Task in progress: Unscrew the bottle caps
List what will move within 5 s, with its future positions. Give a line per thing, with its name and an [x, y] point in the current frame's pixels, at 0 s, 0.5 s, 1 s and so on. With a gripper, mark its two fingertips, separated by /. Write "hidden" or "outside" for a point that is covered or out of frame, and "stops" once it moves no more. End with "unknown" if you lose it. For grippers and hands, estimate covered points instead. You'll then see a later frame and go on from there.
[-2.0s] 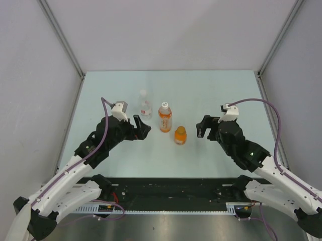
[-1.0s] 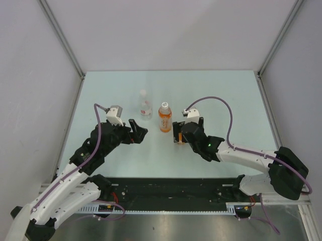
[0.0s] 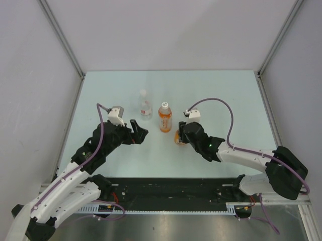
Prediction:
short orange juice bottle: [181, 136] [189, 124] [183, 130] [182, 134] [179, 136] [180, 135] [179, 134] [179, 135] [179, 134] [178, 130] [180, 131]
gold bottle cap: hidden [201, 119] [197, 122] [195, 125] [191, 127] [191, 126] [191, 126] [190, 127] [189, 126] [187, 121] [188, 122]
robot's left gripper: [132, 130]/[147, 131] [154, 130]/[164, 139] [170, 118]/[178, 137] [184, 129]/[186, 148] [186, 130]/[188, 148] [185, 133]/[188, 149] [185, 132]/[187, 149] [185, 132]/[188, 149] [186, 134]/[187, 147] [183, 129]/[187, 141] [179, 126]/[188, 138]
robot's right gripper: [179, 131]/[186, 130] [194, 121]/[200, 120] [192, 125]/[195, 123] [190, 129]/[192, 126] [187, 131]/[188, 127] [187, 130]/[189, 126] [187, 131]/[189, 126] [184, 131]/[186, 126] [183, 130]/[186, 125] [189, 128]/[195, 120] [190, 114]/[199, 114]

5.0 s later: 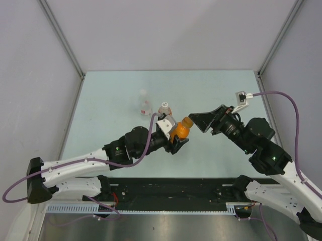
short orange juice bottle: [180, 131] [178, 125] [179, 126] [179, 128] [177, 134] [176, 145] [176, 153] [176, 152] [179, 144] [180, 137] [181, 130]
gold bottle cap: [188, 122] [184, 115] [185, 116] [185, 118] [186, 124] [187, 138] [188, 147] [188, 145] [189, 137] [189, 129] [189, 121]
robot's left gripper: [179, 126]/[188, 138] [175, 119]/[187, 130] [177, 121]/[188, 132] [177, 121]/[188, 133] [181, 129]/[188, 142] [186, 146]/[182, 161] [187, 159]/[177, 171] [187, 162]/[175, 173] [188, 144]/[184, 158] [180, 124]/[185, 138] [181, 124]/[190, 138]
robot's right gripper: [190, 114]/[199, 114] [187, 117]/[195, 118] [183, 116]/[190, 116] [183, 116]/[188, 116] [184, 123]/[188, 120] [184, 142]/[184, 134] [186, 156]/[183, 144] [185, 158]/[183, 147] [185, 155]/[184, 136] [189, 144]/[194, 128] [188, 123]/[196, 116]

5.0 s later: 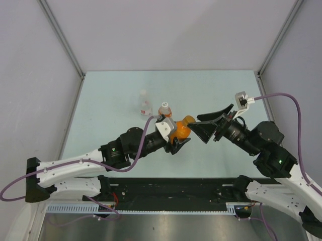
short orange juice bottle: [181, 130] [181, 130] [180, 130] [180, 136] [182, 148] [184, 161] [183, 160] [176, 136] [166, 121] [156, 118] [154, 119]
gold bottle cap: [189, 121] [189, 121] [188, 120] [191, 127] [194, 141] [197, 157] [200, 158] [207, 143] hidden hidden hidden
robot's left gripper: [181, 124]/[190, 138] [180, 124]/[189, 137] [179, 123]/[189, 136] [182, 127]/[190, 142] [194, 150]/[188, 165] [196, 168]/[182, 176] [193, 170]/[180, 175] [188, 142]/[178, 152] [172, 117]/[179, 127] [153, 116]/[164, 125] [154, 119]/[165, 128]
robot's right gripper: [188, 123]/[196, 116] [184, 120]/[192, 116] [184, 120]/[189, 117] [186, 123]/[190, 120] [190, 146]/[190, 136] [195, 164]/[191, 152] [197, 166]/[193, 154] [211, 132]/[213, 122] [219, 101]/[227, 103] [227, 110]/[233, 113] [226, 106]/[232, 109]

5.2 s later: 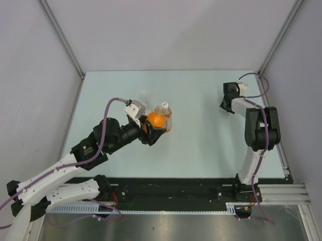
short orange juice bottle: [155, 120] [158, 122] [159, 122] [159, 123] [165, 124] [180, 135] [186, 136] [188, 137] [198, 117] [209, 98] [215, 100]
robot's left gripper: [155, 119]/[166, 129] [158, 120]/[168, 129] [159, 122]/[170, 131] [160, 122]/[170, 132] [164, 123]/[174, 133] [184, 134]/[187, 148] [190, 135]/[193, 149] [191, 136]/[194, 149] [166, 115]/[178, 133] [136, 113]/[152, 127] [132, 120]/[148, 133]
robot's right gripper: [226, 107]/[231, 109] [225, 108]/[230, 111] [224, 109]/[230, 112] [222, 109]/[231, 113] [219, 85]/[228, 91] [201, 112]/[205, 109] [194, 127]/[198, 122] [186, 132]/[188, 129] [193, 108]/[199, 107] [211, 89]/[219, 91] [217, 93]/[224, 96]

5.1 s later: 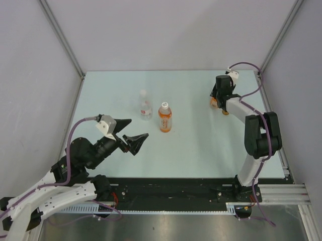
tall orange bottle with white cap: [165, 118] [165, 118] [165, 118] [165, 118] [165, 118] [165, 118] [165, 118] [165, 118] [165, 118] [166, 117] [175, 121]
robot's left gripper: [132, 120]/[148, 133] [135, 120]/[151, 133] [137, 120]/[153, 132] [137, 120]/[153, 132] [137, 120]/[153, 132] [135, 120]/[152, 131] [123, 125]/[141, 128] [123, 127]/[140, 131] [123, 128]/[140, 132] [127, 125]/[143, 131] [154, 114]/[165, 129]
robot's right gripper: [217, 92]/[224, 95] [216, 93]/[223, 96] [215, 93]/[223, 96] [213, 94]/[223, 98] [210, 94]/[222, 97] [199, 99]/[213, 101] [162, 112]/[176, 108] [158, 110]/[172, 106] [162, 107]/[168, 105] [170, 102]/[176, 101] [191, 109]/[195, 108]

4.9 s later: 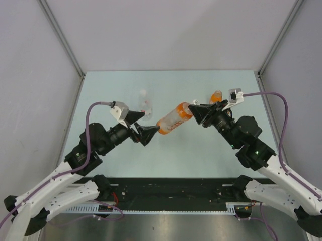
tall orange bottle with white cap: [175, 118] [174, 132] [165, 140] [165, 141] [166, 141] [165, 133] [167, 133] [166, 131] stops
robot's left gripper: [145, 114]/[159, 126] [170, 120]/[174, 140] [175, 126]/[177, 145] [176, 130]/[177, 147] [176, 135]/[176, 144] [173, 127]/[175, 137] [171, 124]/[178, 132] [169, 122]/[177, 129] stops
robot's right gripper: [190, 105]/[194, 104] [192, 118]/[194, 115] [182, 122]/[184, 120] [182, 123]/[183, 120] [181, 124]/[182, 120] [191, 118]/[197, 110] [186, 110]/[195, 109] [184, 111]/[193, 111] [181, 110]/[189, 110] [180, 108]/[186, 108] [180, 108]/[184, 108]

